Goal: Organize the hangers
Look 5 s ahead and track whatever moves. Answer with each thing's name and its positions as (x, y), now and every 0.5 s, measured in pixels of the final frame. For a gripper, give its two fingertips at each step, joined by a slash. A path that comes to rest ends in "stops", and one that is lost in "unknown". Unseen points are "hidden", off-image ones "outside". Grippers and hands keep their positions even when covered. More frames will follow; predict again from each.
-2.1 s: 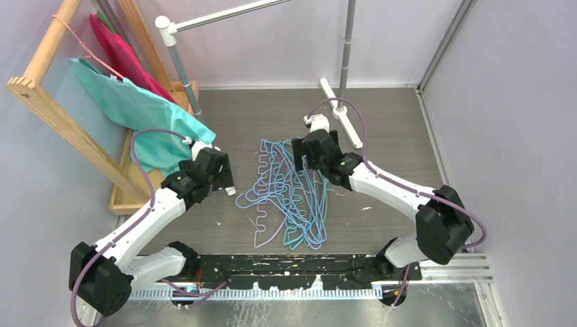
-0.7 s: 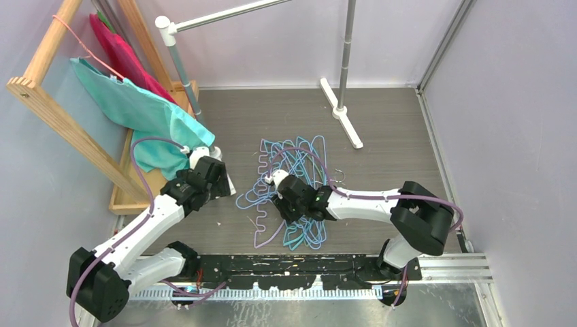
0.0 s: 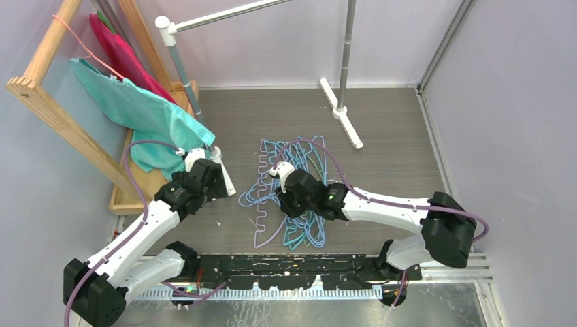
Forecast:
light blue wire hanger: (283, 188) (282, 185) (280, 180) (279, 174) (286, 148) (268, 88) (268, 57) (301, 44) (331, 36) stops
robot's right gripper: (282, 209)/(285, 206) (283, 215)/(288, 210) (287, 214)/(288, 213) (285, 198)/(285, 198) (287, 176)/(287, 176) (263, 100)/(263, 100) (265, 71)/(265, 71) (297, 51)/(297, 51) (329, 47)/(329, 47) (339, 65)/(337, 76) (351, 86)/(370, 91)

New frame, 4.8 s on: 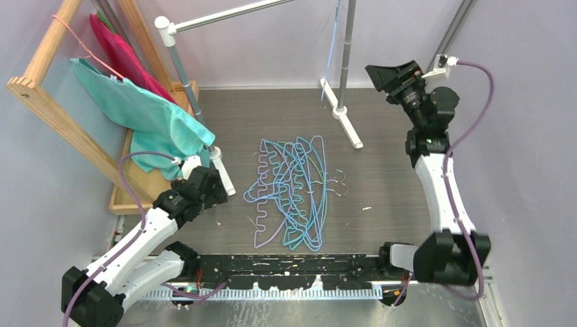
light blue wire hanger: (292, 194) (292, 194) (292, 194) (292, 192) (291, 190) (291, 189) (291, 191) (291, 192) (291, 192) (288, 187) (276, 161)
light blue wire hanger: (290, 196) (290, 196) (290, 196) (289, 194) (289, 191) (284, 194) (280, 198) stops
robot's right gripper: (367, 67)/(378, 77) (307, 159)/(324, 155) (288, 209)/(298, 202) (283, 217)/(291, 211) (286, 210)/(286, 209) (280, 197)/(282, 196) (277, 202)/(287, 195) (276, 217)/(285, 211) (270, 220)/(279, 214) (274, 218)/(274, 218) (271, 187)/(272, 187)

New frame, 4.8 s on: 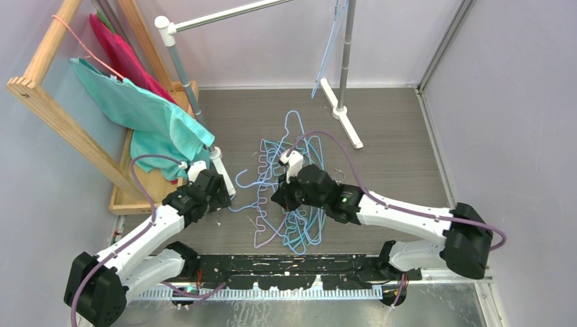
light blue wire hanger: (284, 175) (258, 130) (247, 86) (247, 57) (247, 57) (241, 69) (243, 70) (247, 67) (247, 65) (241, 66) (235, 67)
light blue wire hanger: (278, 200) (278, 200) (278, 200) (278, 200) (278, 200) (278, 200) (278, 200) (278, 200) (279, 195) (280, 186) (282, 177)
robot's right gripper: (273, 198)/(274, 197) (252, 156)/(253, 155) (218, 100)/(218, 100) (222, 54)/(222, 54) (233, 56)/(233, 57) (251, 75)/(260, 79) (291, 119)/(315, 114) (281, 212)/(293, 200) (270, 232)/(279, 220) (275, 226)/(276, 226) (279, 195)/(280, 194)

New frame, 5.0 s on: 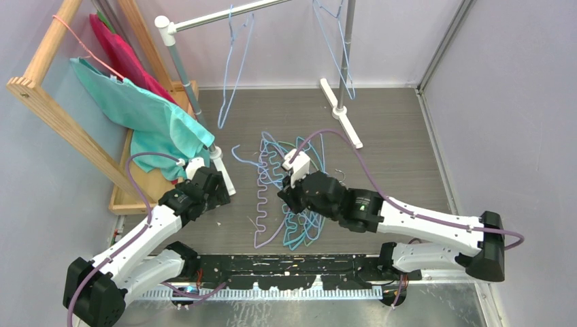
light blue wire hanger: (234, 67) (241, 70) stops
light blue wire hanger: (282, 176) (295, 136) (296, 61) (290, 56) (286, 53) (290, 55) (286, 56) (291, 51) (289, 48) stops
light blue wire hanger: (305, 187) (305, 187) (305, 187) (305, 187) (305, 187) (305, 187) (305, 187) (305, 187) (312, 188) (276, 187) (243, 180)
robot's right gripper: (280, 192)/(281, 192) (291, 149)/(292, 149) (285, 76)/(286, 76) (283, 58)/(283, 58) (284, 79)/(303, 79) (286, 172)/(304, 164) (298, 212)/(310, 204) (298, 220)/(308, 213) (301, 216)/(302, 216) (272, 216)/(272, 216) (242, 213)/(242, 212)

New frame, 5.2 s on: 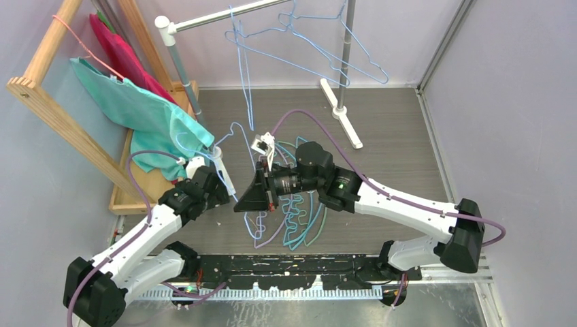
light blue wire hanger: (243, 67) (234, 63) (255, 60) (263, 59) (269, 58) (270, 56) (270, 54) (271, 50) (287, 49) (322, 42) (320, 42)
light blue wire hanger: (288, 47) (288, 46) (290, 49) (289, 48) (288, 48) (286, 45) (287, 46) (303, 38) (308, 36) (327, 39) (326, 41)
light blue wire hanger: (234, 176) (219, 125) (235, 107) (242, 129) (235, 133) (211, 99) (228, 58) (247, 54) (282, 47) (314, 41) (317, 42)
robot's right gripper: (235, 208)/(235, 207) (220, 157)/(220, 156) (224, 138)/(225, 138) (241, 161)/(242, 161) (231, 162)/(231, 161) (214, 127)/(214, 127) (225, 85)/(225, 85) (251, 86)/(251, 86) (278, 74)/(278, 74) (304, 63)/(304, 63) (310, 69)/(310, 71)

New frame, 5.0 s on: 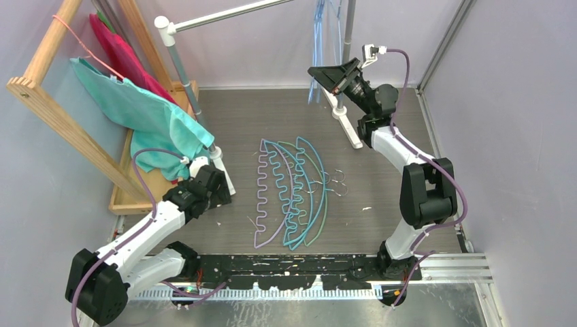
blue plastic wavy hanger: (308, 191) (308, 191) (308, 191) (308, 191) (308, 191) (299, 191) (288, 169) (284, 177) (277, 182) (268, 178) (266, 175)
robot's left gripper: (197, 202)/(224, 195) (198, 203)/(224, 197) (198, 205)/(224, 199) (198, 204)/(225, 198) (199, 204)/(225, 197) (199, 204)/(225, 197) (199, 203)/(225, 197) (224, 195)/(249, 191) (231, 191)/(255, 186) stops
robot's right gripper: (310, 69)/(310, 70) (326, 79)/(338, 78) (331, 145)/(348, 143) (323, 206)/(331, 206) (315, 210)/(323, 211) (316, 210)/(317, 210) (314, 183)/(315, 183) (311, 189)/(311, 189) (304, 191)/(305, 191) (296, 192)/(296, 191) (298, 187)/(299, 186)

